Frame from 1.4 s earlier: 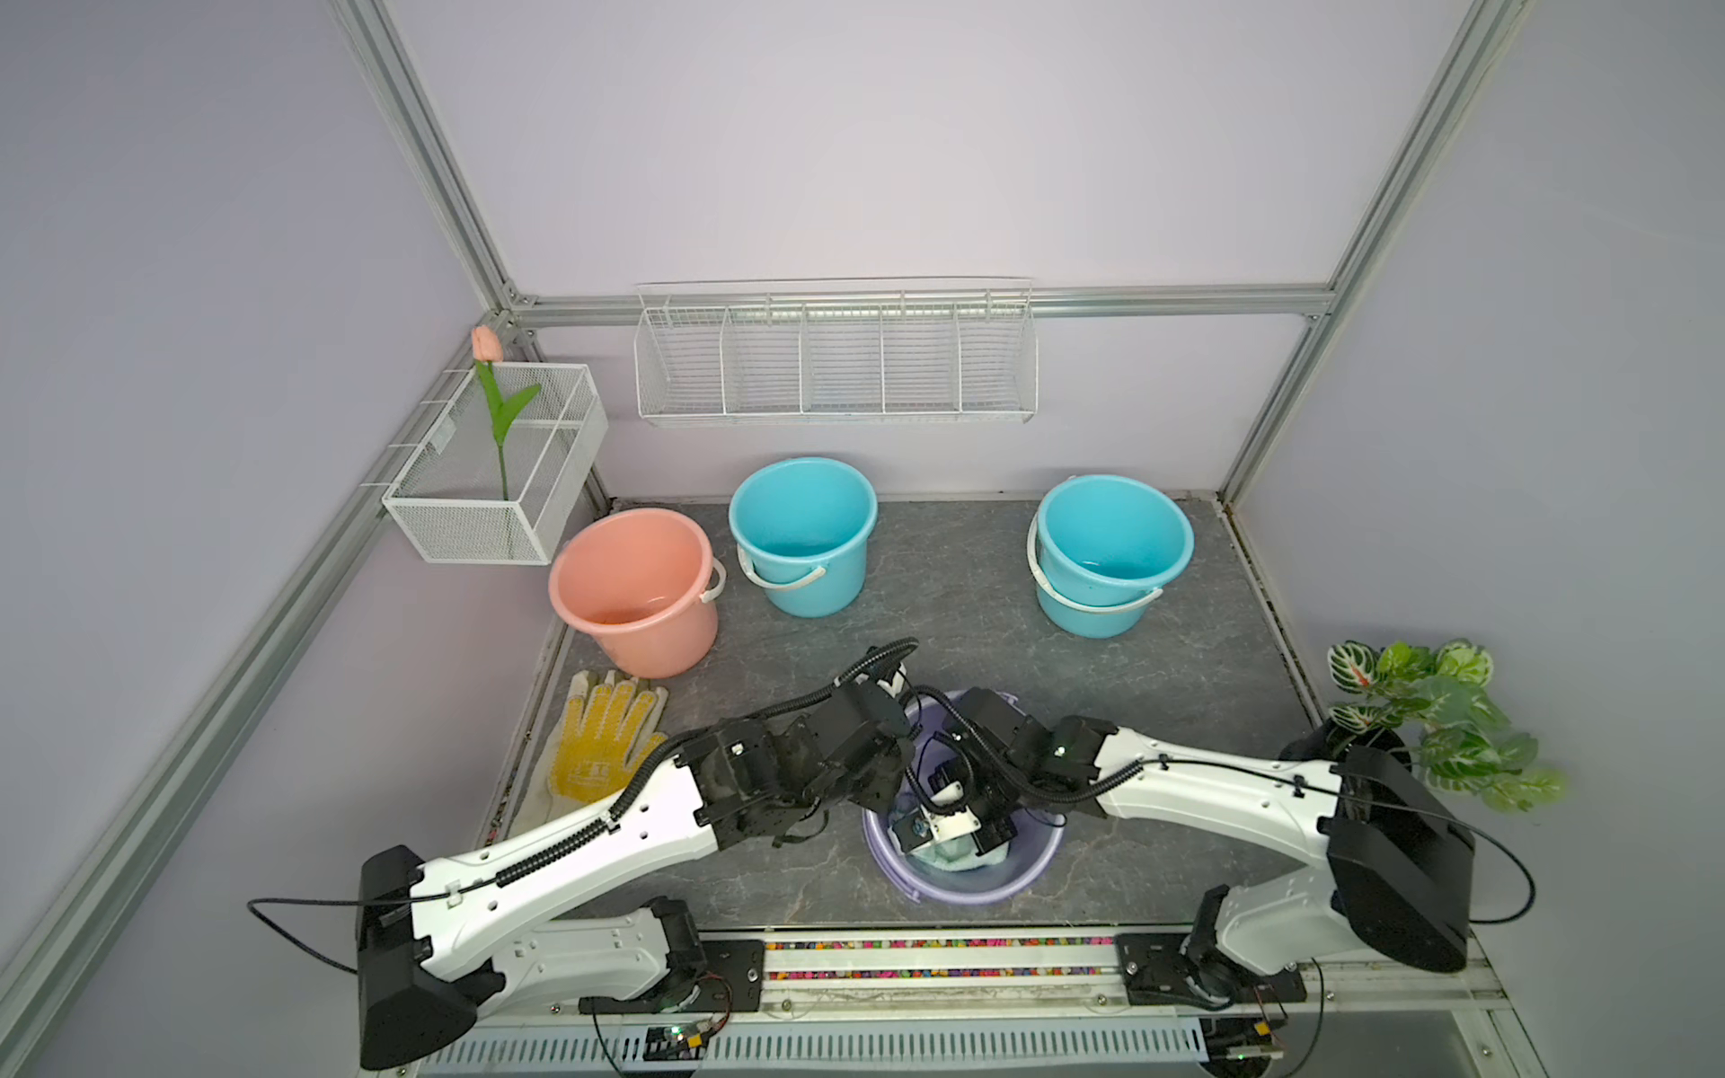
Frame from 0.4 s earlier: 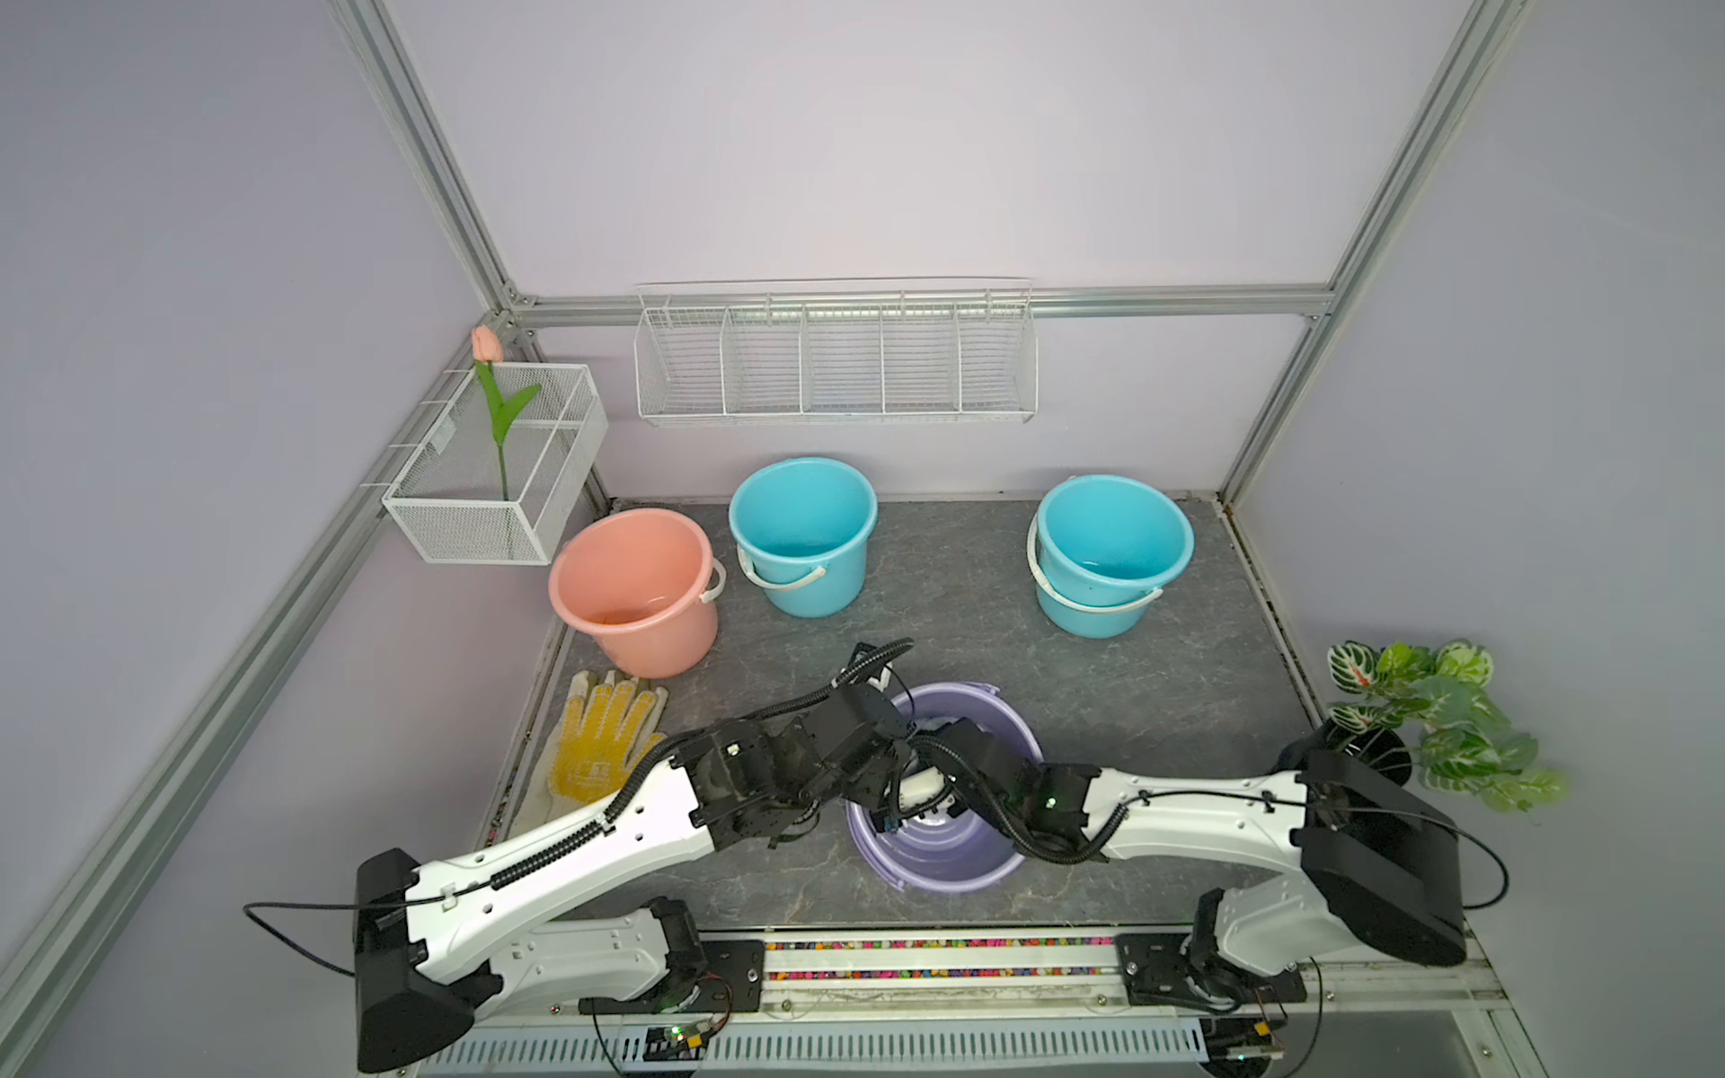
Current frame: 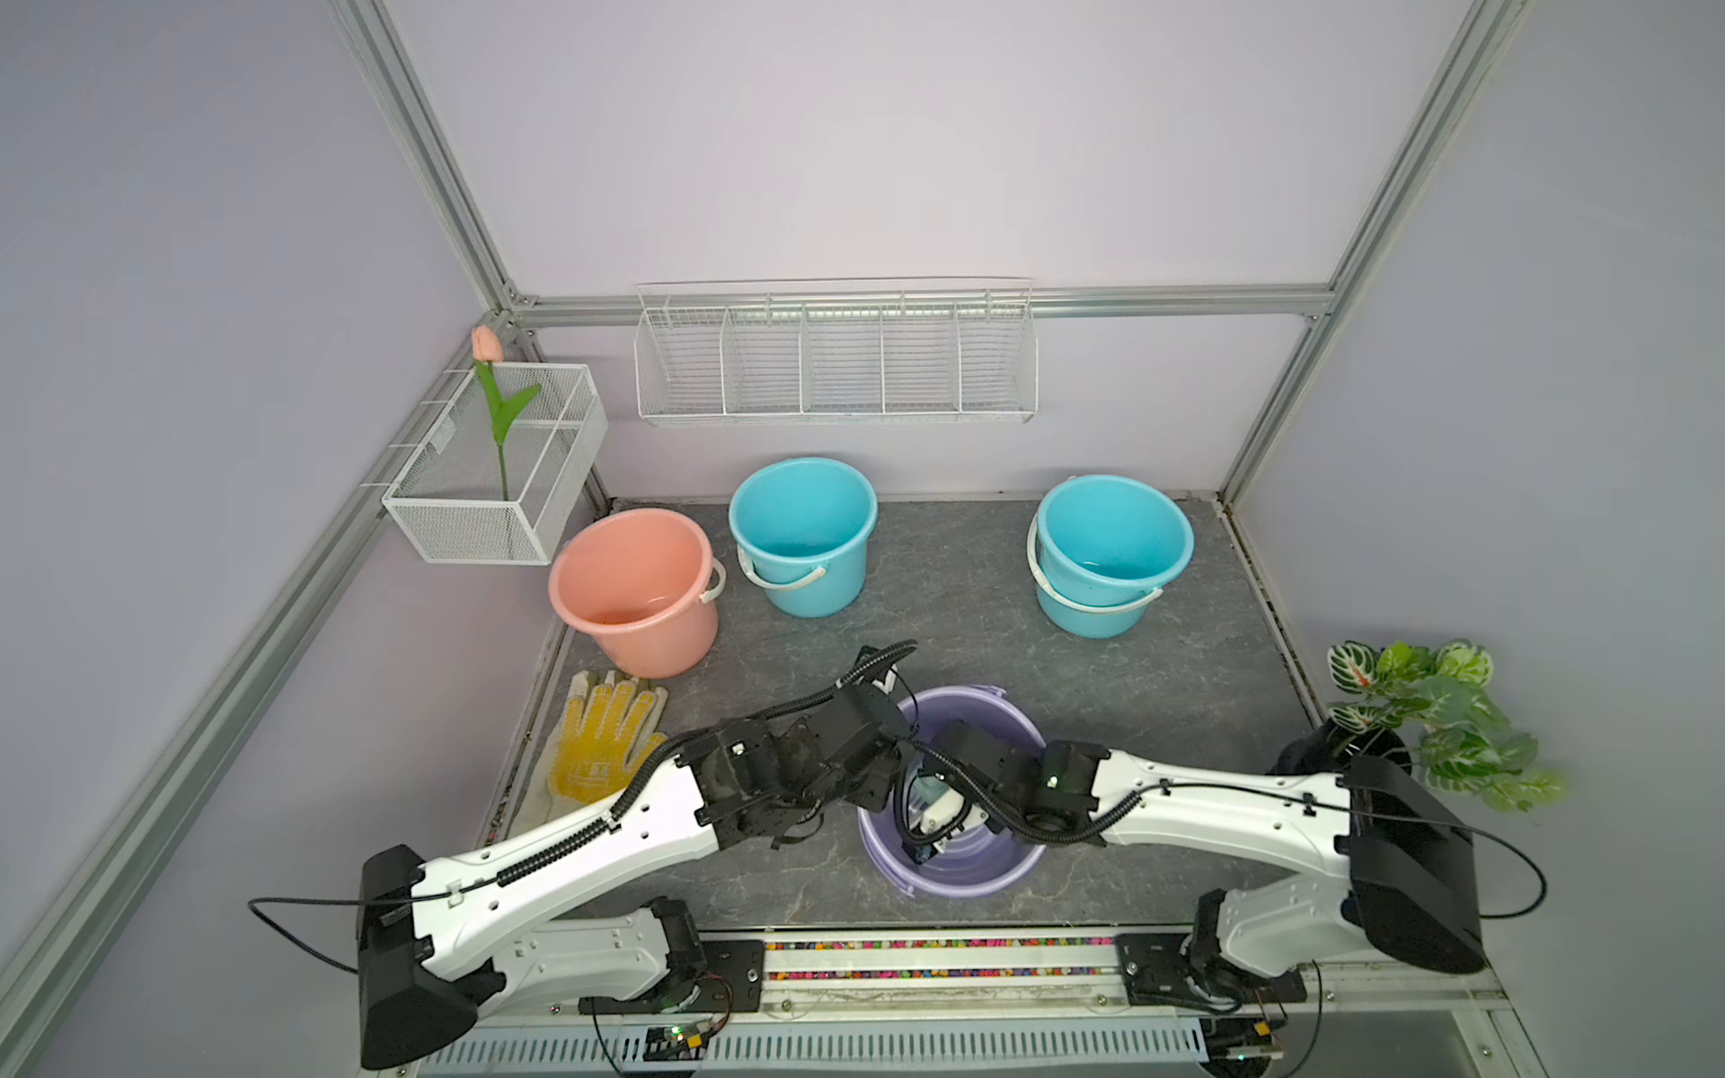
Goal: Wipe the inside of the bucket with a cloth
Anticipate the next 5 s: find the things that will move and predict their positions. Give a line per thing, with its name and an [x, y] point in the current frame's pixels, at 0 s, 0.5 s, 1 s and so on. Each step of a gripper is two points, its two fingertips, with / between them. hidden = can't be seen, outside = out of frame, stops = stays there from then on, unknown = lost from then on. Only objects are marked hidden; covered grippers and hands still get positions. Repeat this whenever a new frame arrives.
mint green cloth: [930, 800] [934, 813] [938, 825] [937, 831] [916, 807] [941, 769] [958, 748] [941, 760] [924, 771] [922, 768] [950, 744]
robot's right gripper: [959, 764]/[956, 761] [971, 823]/[968, 819] [946, 865]/[943, 860] [902, 810]/[901, 805] [910, 763]/[910, 758] [944, 753]/[943, 749] [939, 719]/[938, 716] [938, 704]/[936, 701] [934, 727]/[932, 724] [931, 721]/[929, 718] [962, 718]/[961, 715]

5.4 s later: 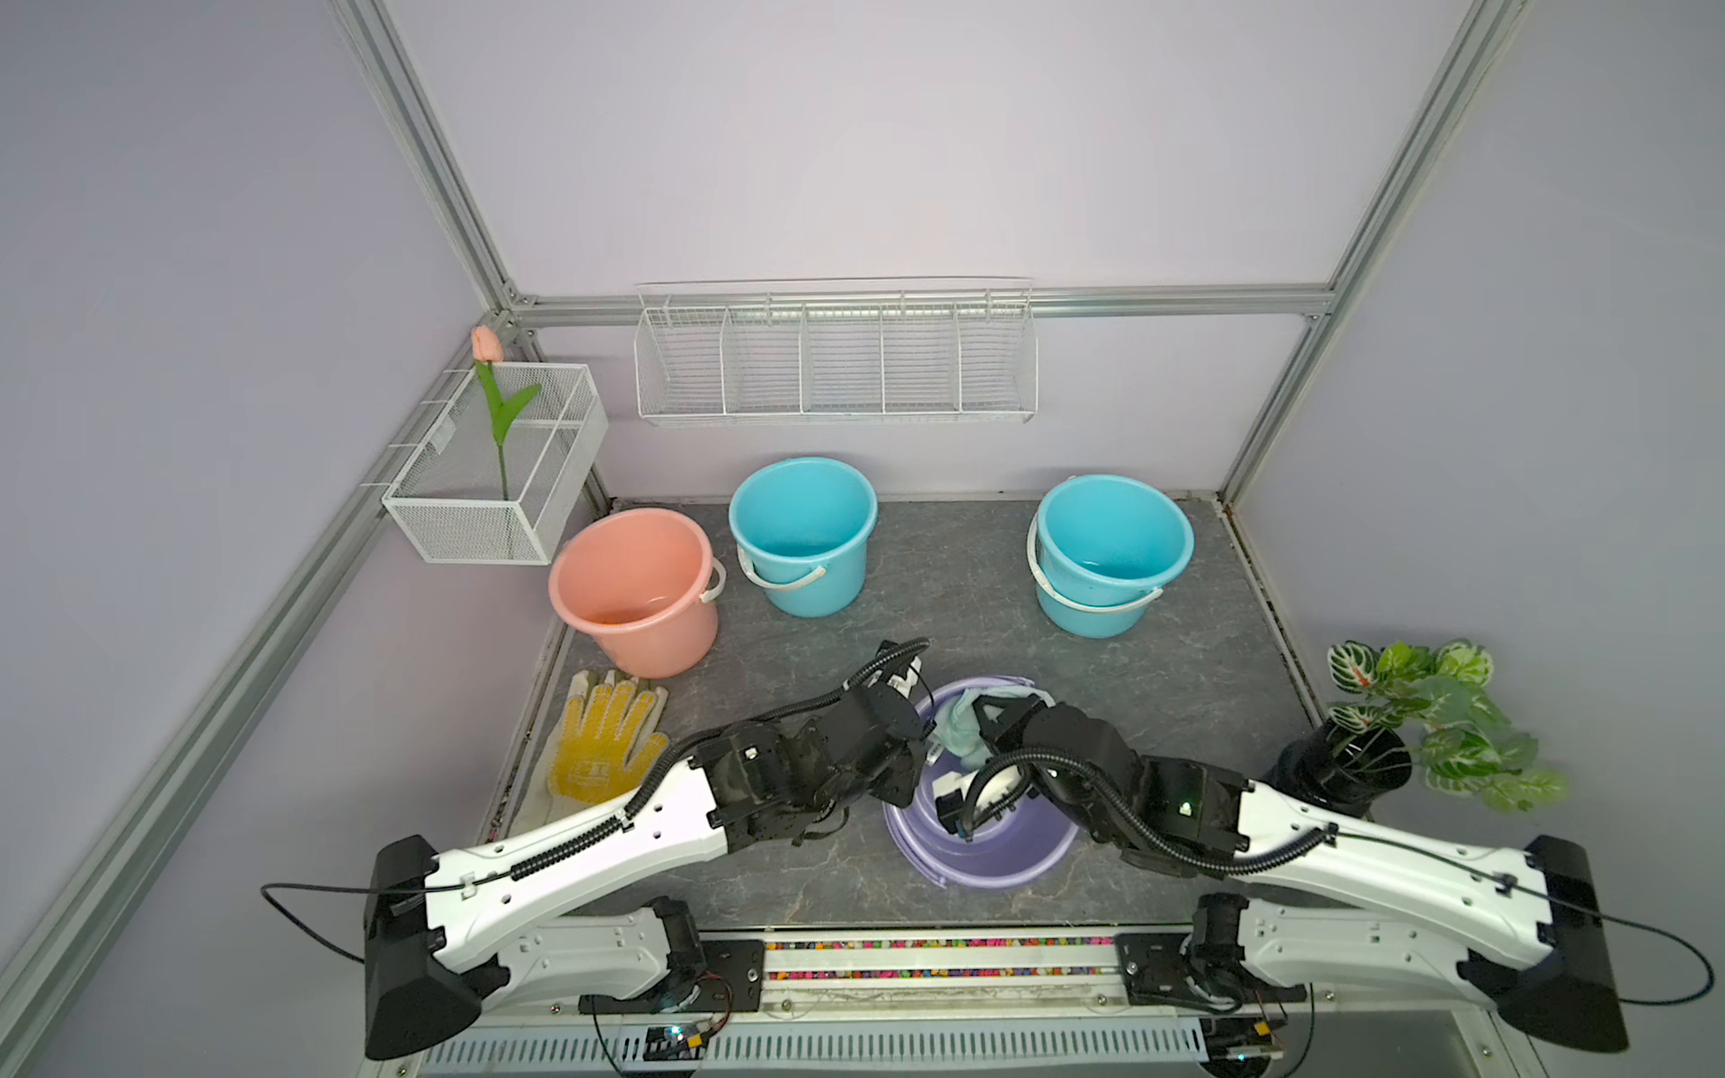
mint green cloth: [970, 728] [970, 730] [949, 768] [943, 780] [957, 768] [984, 756] [1011, 744] [999, 799] [979, 823] [991, 825] [1007, 805]
robot's right gripper: [981, 702]/[979, 699] [990, 706]/[988, 702] [976, 729]/[973, 726] [963, 738]/[961, 734] [974, 736]/[972, 732] [986, 728]/[985, 723] [1021, 725]/[1019, 721] [1008, 777]/[1005, 772] [980, 805]/[978, 800] [973, 803]/[972, 798] [995, 769]/[997, 764]

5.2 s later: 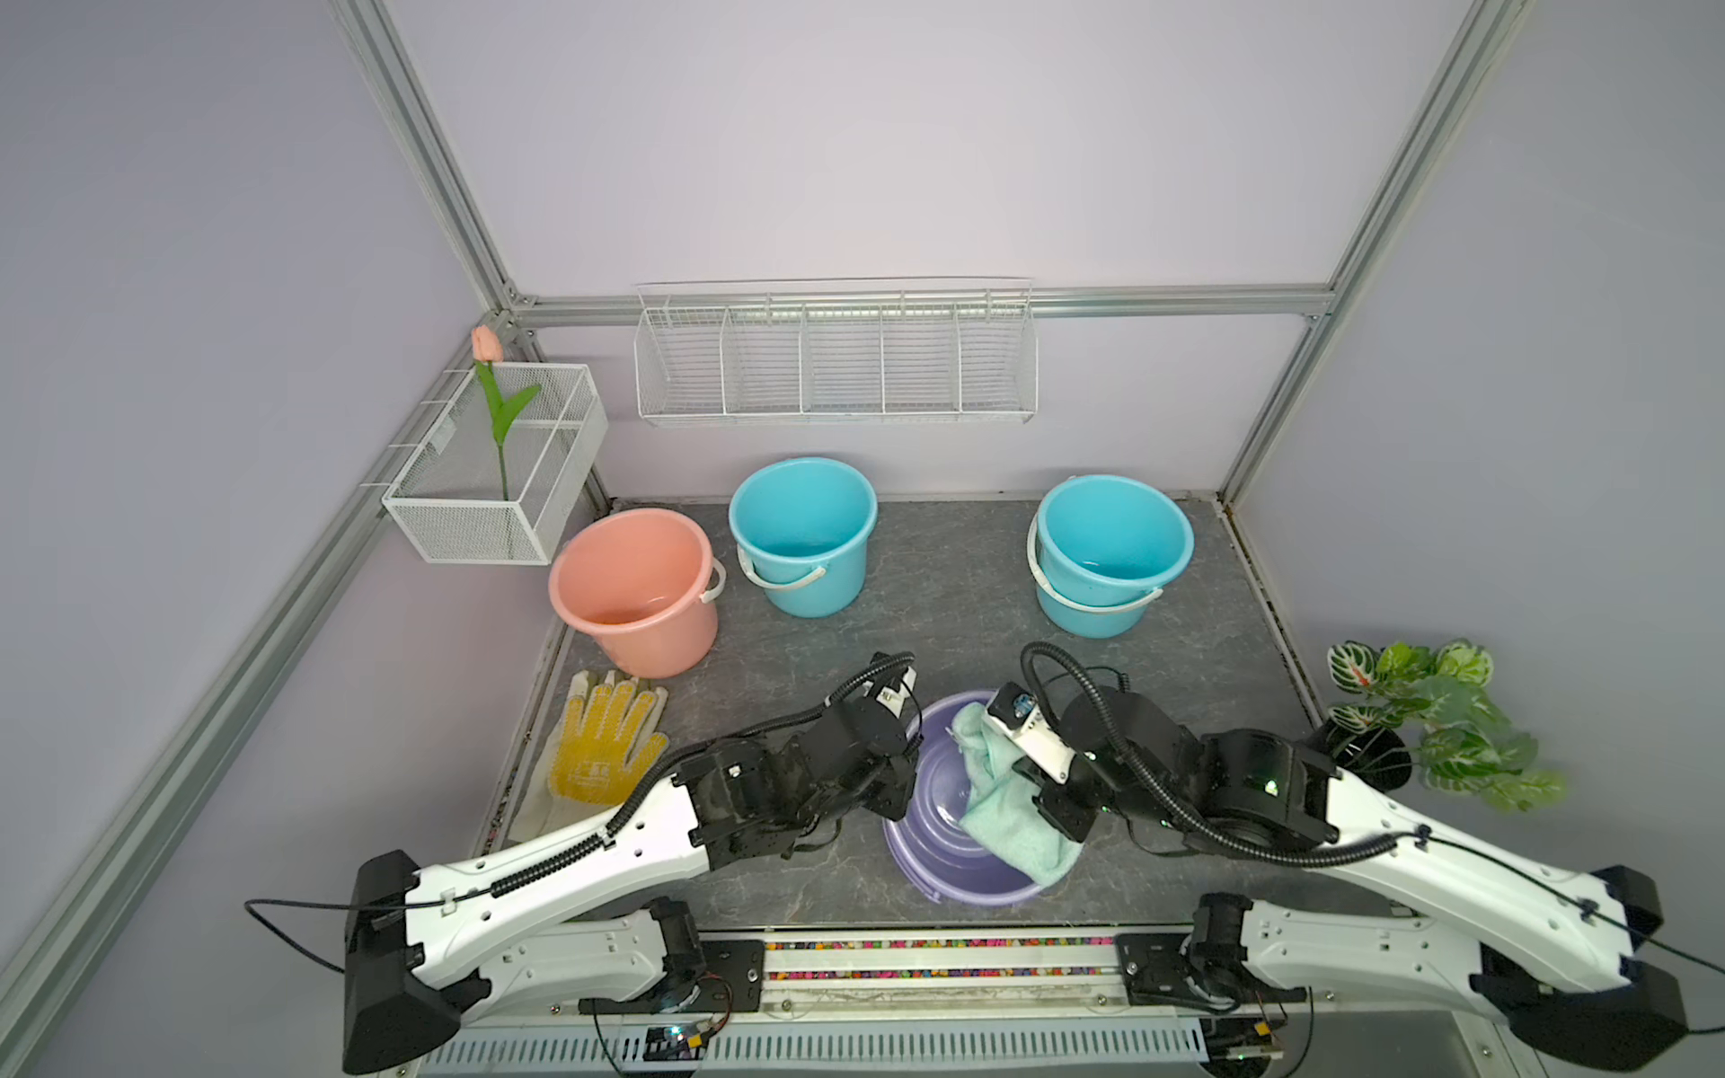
purple bucket: [981, 798] [978, 798] [977, 797] [971, 790] [978, 790] [981, 788] [980, 785] [978, 780] [977, 772] [979, 763] [982, 756]
mint green cloth: [1013, 795] [1012, 830] [991, 838] [965, 835] [967, 827] [959, 825] [951, 819] [945, 810] [944, 801] [946, 794] [949, 785]
robot's right gripper: [1012, 763]/[1015, 759] [1013, 805]/[1016, 801] [998, 820]/[1001, 817] [970, 805]/[973, 802] [973, 812]/[977, 809] [967, 805]/[971, 804] [948, 808]/[952, 809] [941, 804]/[945, 806] [941, 795]/[945, 796] [942, 789]/[946, 791] [944, 778]/[947, 781]

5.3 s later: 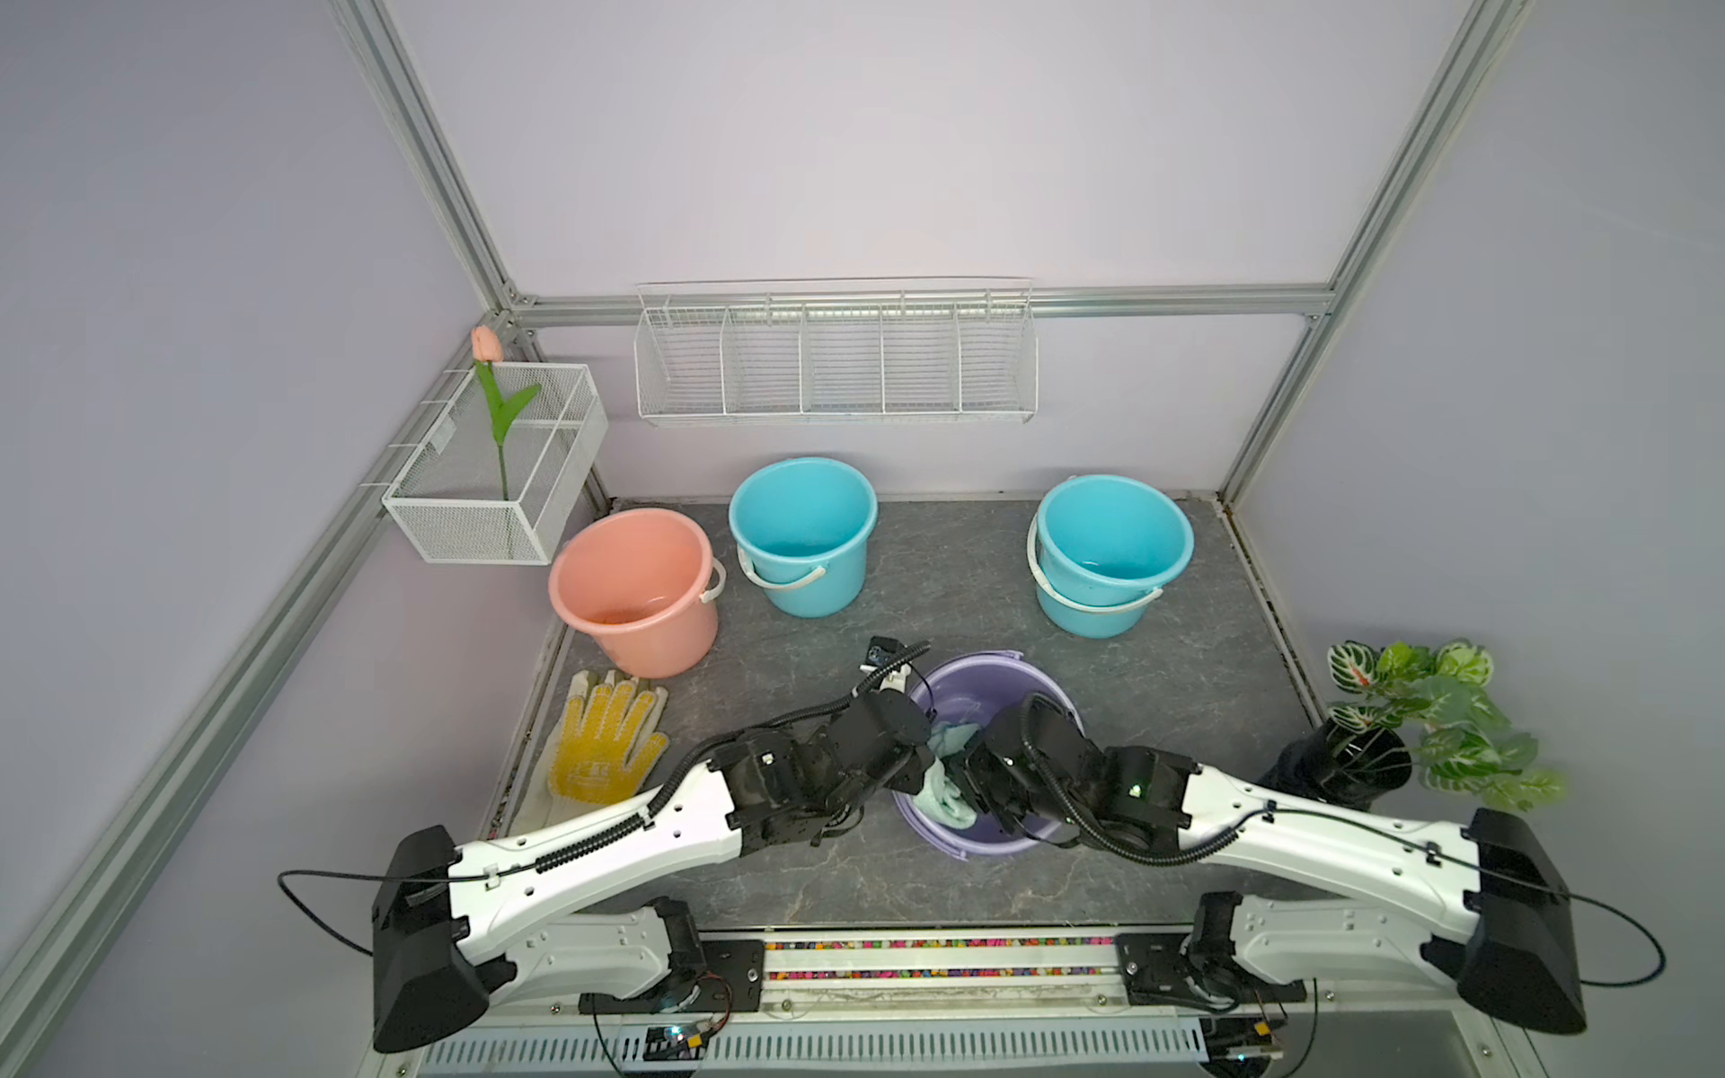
purple bucket: [987, 755] [995, 755] [995, 757] [996, 757] [990, 761] [985, 778] [993, 803] stops
mint green cloth: [952, 779] [954, 779] [954, 784] [959, 763] [984, 740] [1003, 730] [989, 753] [963, 775] [953, 794] [952, 790] [952, 780]
robot's left gripper: [908, 723]/[913, 725] [915, 724]/[921, 725] [914, 725]/[920, 727] [913, 720]/[918, 722] [907, 724]/[913, 725] [909, 735]/[915, 737] [920, 752]/[925, 755] stops
robot's right gripper: [942, 761]/[944, 765] [942, 752]/[943, 756] [938, 763]/[940, 767] [949, 760]/[952, 764] [1002, 711]/[1006, 712] [1012, 719]/[1015, 714] [986, 755]/[984, 752] [959, 762]/[956, 761] [950, 769]/[946, 768] [936, 776]/[933, 774] [940, 759]/[937, 757]

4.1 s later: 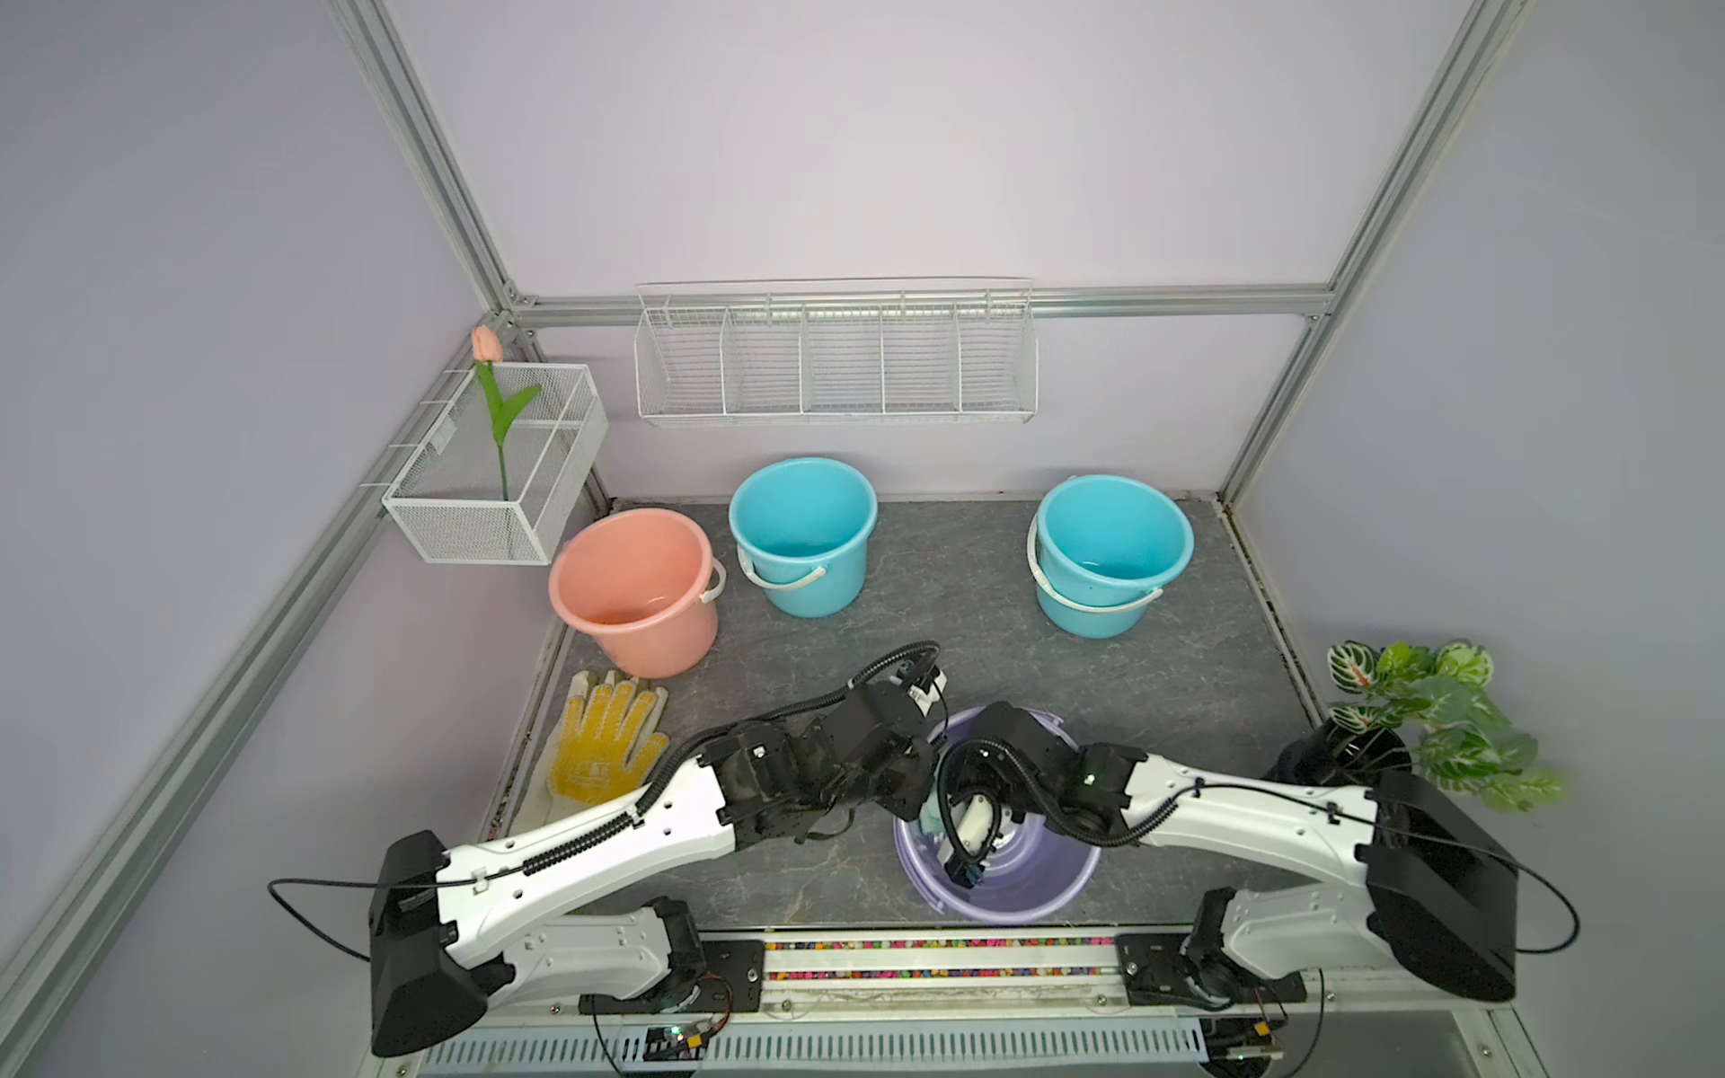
mint green cloth: [952, 798] [952, 788] [952, 778] [970, 758] [1010, 770] [1021, 840] [940, 859] [924, 802] [969, 751] [995, 755] [1010, 823]
robot's right gripper: [949, 774]/[945, 772] [936, 775]/[933, 773] [939, 758]/[936, 756] [956, 731]/[952, 730] [1026, 742]/[1022, 739] [1045, 849]/[1040, 845] [939, 865]/[936, 861] [910, 787]/[907, 783] [949, 728]/[946, 725] [1019, 728]/[1016, 725] [1038, 827]/[1035, 823]

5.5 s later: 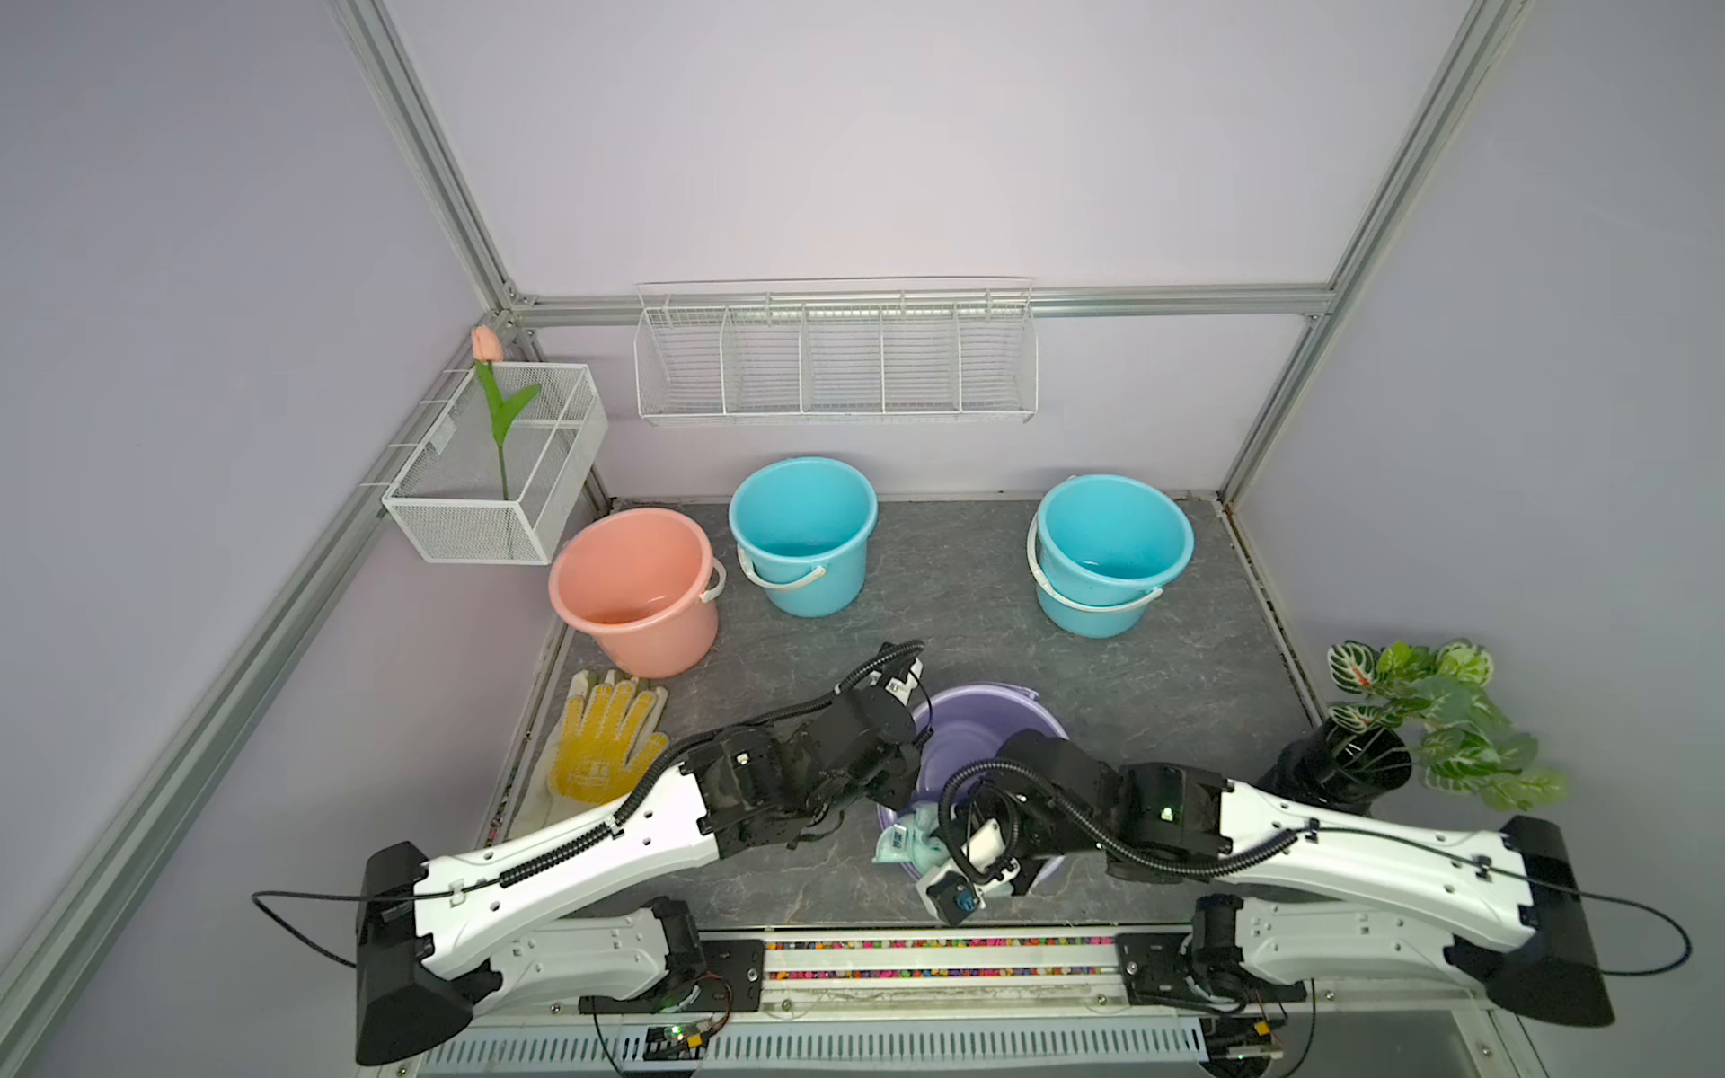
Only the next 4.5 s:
purple bucket: [976, 790] [981, 790] [989, 792] [987, 784] [984, 775] [982, 761] [949, 688] [964, 591] [970, 559] [970, 544]
mint green cloth: [924, 844] [919, 798] [962, 757] [988, 777] [1014, 796] [952, 820] [972, 710] [1067, 649] [1094, 641] [1100, 641]
robot's left gripper: [907, 737]/[913, 740] [908, 738]/[914, 740] [915, 742]/[920, 745] [928, 738]/[933, 740] [911, 730]/[917, 732] [903, 722]/[909, 724] [874, 679]/[879, 679] [896, 590]/[901, 588] [898, 537]/[902, 536] [909, 534]/[916, 532]
robot's right gripper: [938, 842]/[935, 837] [922, 777]/[920, 773] [937, 735]/[933, 733] [960, 721]/[956, 719] [1030, 756]/[1027, 753] [964, 830]/[963, 825] [961, 680]/[967, 673] [1119, 612]/[1126, 609] [1130, 612]/[1137, 611] [1134, 612]/[1140, 610]

